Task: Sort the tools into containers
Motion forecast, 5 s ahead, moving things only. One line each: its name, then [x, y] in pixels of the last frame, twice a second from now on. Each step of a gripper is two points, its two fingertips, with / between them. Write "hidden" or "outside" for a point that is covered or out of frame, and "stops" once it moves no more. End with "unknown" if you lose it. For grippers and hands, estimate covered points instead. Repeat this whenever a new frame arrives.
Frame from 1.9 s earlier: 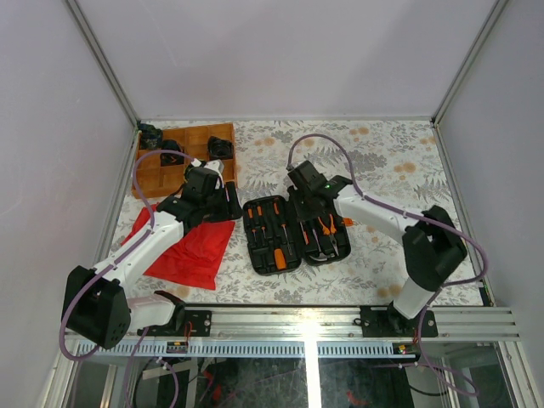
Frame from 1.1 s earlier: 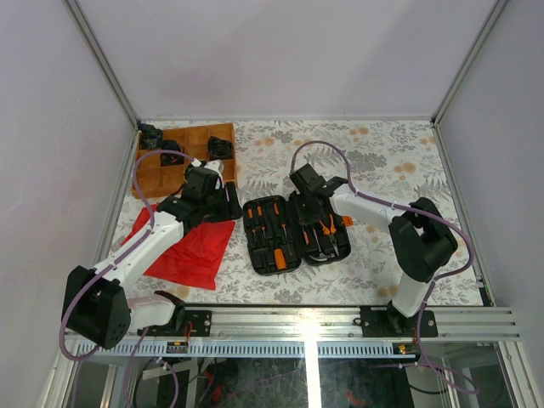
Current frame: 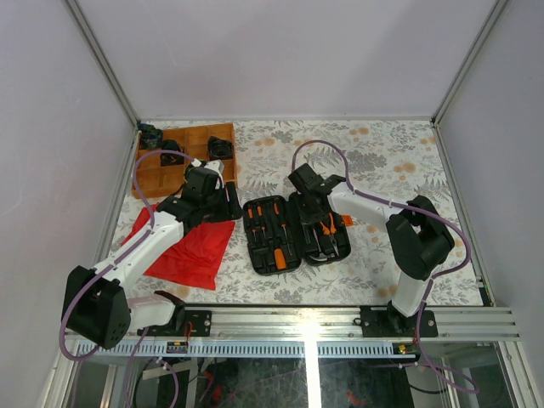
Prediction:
robot's left gripper: [225, 214]/[242, 212] [226, 214]/[242, 212] [226, 214]/[242, 212] [226, 214]/[242, 212] [226, 214]/[242, 212] [226, 214]/[242, 212] [226, 214]/[242, 212] [228, 216]/[244, 213] [236, 240]/[251, 235] [246, 239]/[257, 234] [247, 239]/[257, 234]
robot's right gripper: [307, 223]/[307, 223] [309, 223]/[310, 223] [303, 220]/[306, 219] [302, 221]/[303, 221] [302, 225]/[302, 225] [301, 226]/[301, 226] [297, 220]/[299, 220] [316, 215]/[321, 214] [358, 213]/[368, 214] [353, 222]/[362, 223] [343, 223]/[349, 224]

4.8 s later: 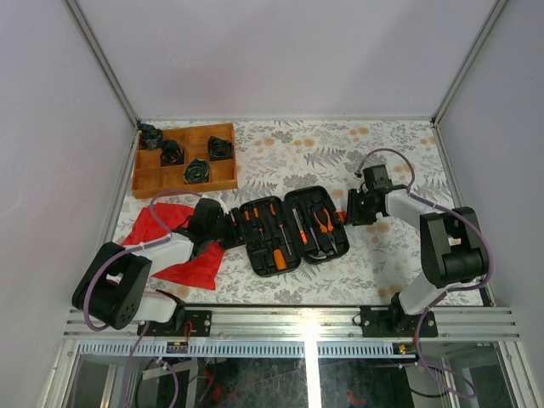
robot's left gripper: [247, 239]/[258, 234] [247, 237]/[257, 232] [245, 237]/[257, 231] [247, 222]/[259, 217] [281, 202]/[290, 199] [294, 204]/[303, 201] [290, 218]/[300, 215] [287, 216]/[304, 216] [282, 222]/[295, 223] stops
robot's right gripper: [345, 223]/[352, 224] [344, 225]/[351, 226] [337, 236]/[344, 236] [338, 237]/[344, 237] [335, 236]/[341, 236] [327, 236]/[333, 236] [321, 239]/[326, 240] [339, 232]/[348, 233] [338, 236]/[348, 240] [330, 228]/[344, 235] [324, 217]/[336, 225]

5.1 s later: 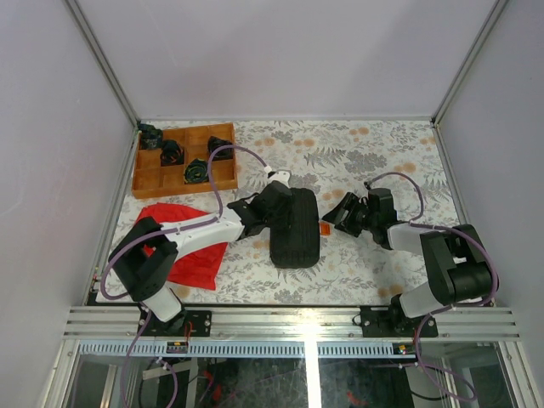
robot's right gripper: [324, 217]/[335, 225] [321, 224]/[328, 228] [323, 225]/[328, 228] [324, 222]/[327, 223] [320, 223]/[323, 225] [322, 226]/[324, 227] [329, 224]/[331, 224] [326, 222]/[328, 223] [317, 213]/[319, 214] [325, 214]/[327, 215] [333, 219]/[334, 220]

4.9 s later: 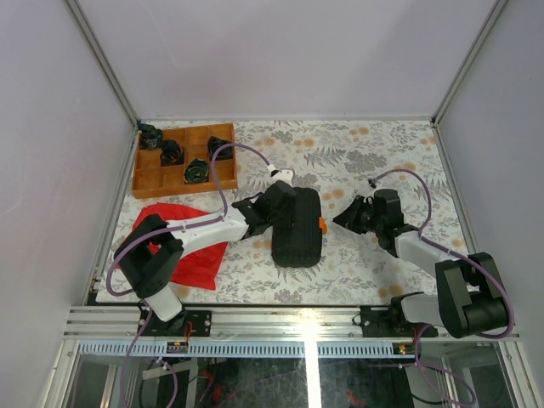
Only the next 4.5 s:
robot's left gripper: [284, 216]/[294, 218] [285, 216]/[294, 218] [285, 216]/[294, 218] [282, 215]/[295, 217] [250, 199]/[274, 200] [208, 192]/[240, 190] [182, 213]/[212, 207] [177, 217]/[208, 209] [166, 223]/[197, 213] [162, 224]/[194, 212]
robot's right gripper: [334, 219]/[335, 219] [327, 227]/[328, 227] [323, 227]/[323, 227] [323, 226]/[326, 227] [351, 191]/[375, 194] [370, 191]/[399, 194] [375, 210]/[404, 215] [375, 215]/[405, 221] stops

